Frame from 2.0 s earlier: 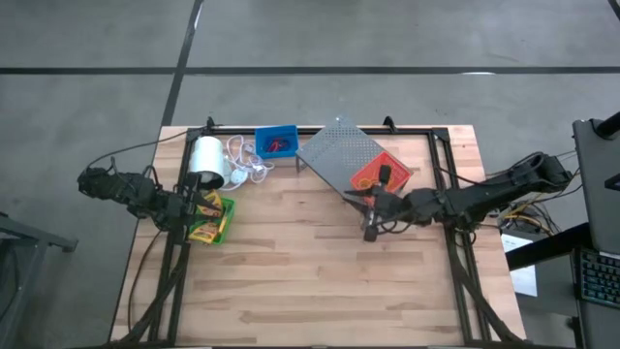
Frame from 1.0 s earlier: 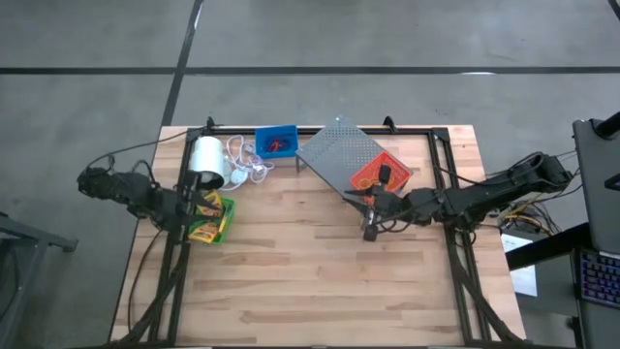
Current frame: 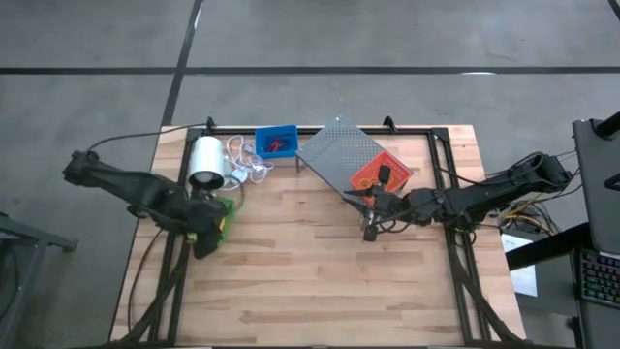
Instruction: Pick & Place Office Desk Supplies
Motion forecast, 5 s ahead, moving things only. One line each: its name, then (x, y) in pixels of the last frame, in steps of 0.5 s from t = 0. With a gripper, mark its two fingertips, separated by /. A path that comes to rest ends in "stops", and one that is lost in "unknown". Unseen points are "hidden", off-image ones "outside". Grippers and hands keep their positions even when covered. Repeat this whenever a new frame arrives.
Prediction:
green basket with yellow snack packets: (211, 219) (211, 219) (211, 219) (211, 219) (211, 219) (211, 219) (212, 219) (215, 220) (222, 221) (238, 220) (244, 214)
robot's left gripper: (221, 232)/(222, 237) (229, 238)/(233, 242) (221, 238)/(227, 240) (218, 233)/(228, 237) (221, 235)/(232, 239) (220, 230)/(230, 233) (221, 233)/(231, 236) (226, 235)/(231, 237) (230, 236)/(231, 236) (248, 240)/(249, 240) (252, 233)/(252, 233)

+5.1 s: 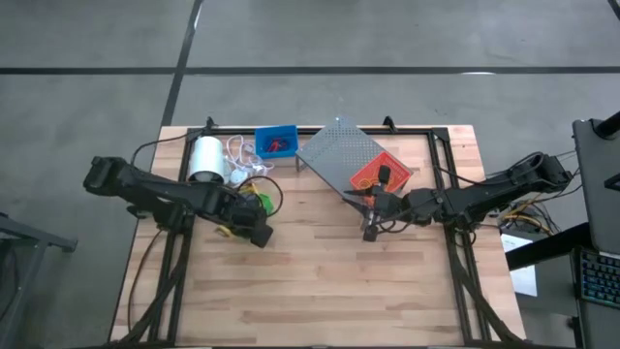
green basket with yellow snack packets: (244, 212) (257, 192) (269, 173) (271, 160) (279, 150) (298, 147) (312, 143) (322, 142) (327, 145) (331, 148) (331, 148)
robot's left gripper: (253, 231)/(253, 231) (261, 222)/(261, 223) (274, 192)/(274, 192) (275, 169)/(276, 169) (281, 168)/(281, 169) (295, 169)/(295, 169) (314, 161)/(314, 161) (318, 159)/(319, 159) (325, 162)/(326, 162) stops

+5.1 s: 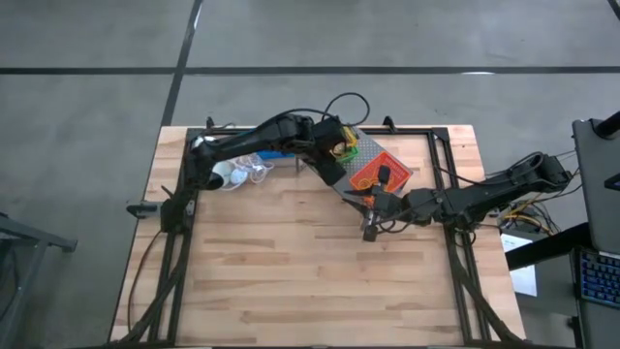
robot's left gripper: (325, 157)/(329, 161) (313, 138)/(316, 144) (310, 122)/(315, 132) (310, 111)/(315, 122) (308, 119)/(312, 131) (306, 125)/(311, 137) (309, 125)/(314, 136) (311, 130)/(315, 142) (311, 134)/(315, 144) (315, 141)/(316, 145) (319, 148)/(320, 148)

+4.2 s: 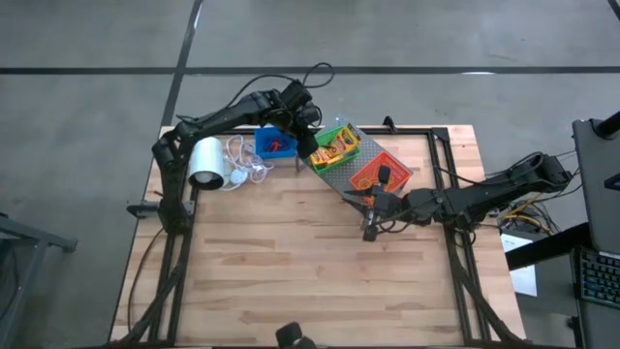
green basket with yellow snack packets: (333, 149) (339, 151) (344, 153) (350, 154) (354, 157) stops
robot's left gripper: (312, 136)/(315, 143) (316, 144)/(317, 146) (323, 147)/(323, 148) (329, 145)/(330, 146) (335, 151)/(336, 151) (333, 151)/(335, 152) (326, 143)/(330, 148) (292, 143)/(296, 152) (283, 135)/(288, 146) (280, 136)/(285, 151) (279, 142)/(284, 156)

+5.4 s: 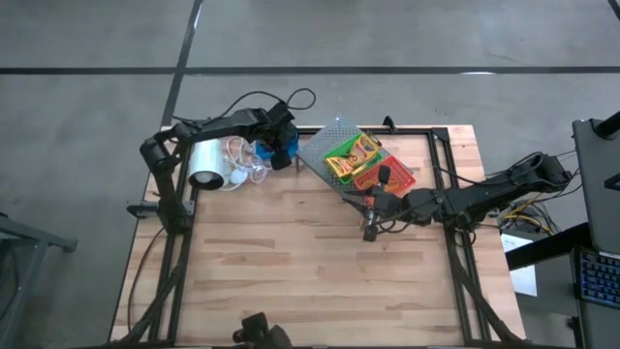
blue basket with red clips: (276, 142) (276, 142) (276, 142) (277, 142) (277, 142) (278, 136) (278, 123) (284, 121) (294, 129) (297, 132) (305, 134)
robot's left gripper: (279, 142)/(284, 155) (275, 147)/(280, 160) (276, 150)/(279, 159) (278, 153)/(279, 156) (280, 155)/(280, 155) (281, 144)/(281, 145) (278, 131)/(278, 132) (281, 131)/(282, 131) (293, 144)/(293, 145) (293, 144)/(293, 145) (307, 138)/(308, 139)

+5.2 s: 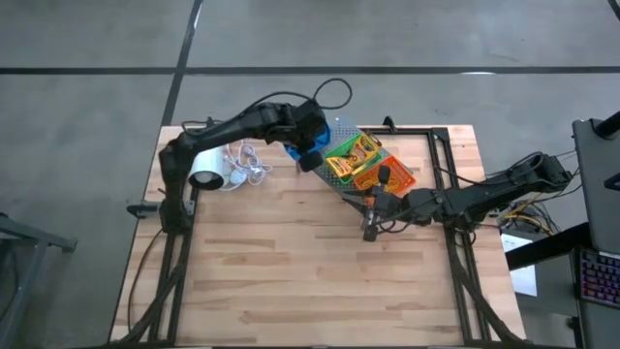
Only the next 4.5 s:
blue basket with red clips: (307, 137) (307, 138) (311, 139) stops
robot's left gripper: (309, 141)/(309, 142) (311, 143)/(311, 144) (316, 151)/(317, 152) (321, 150)/(321, 151) (324, 152)/(324, 152) (323, 149)/(325, 154) (319, 139)/(322, 145) (292, 122)/(297, 132) stops

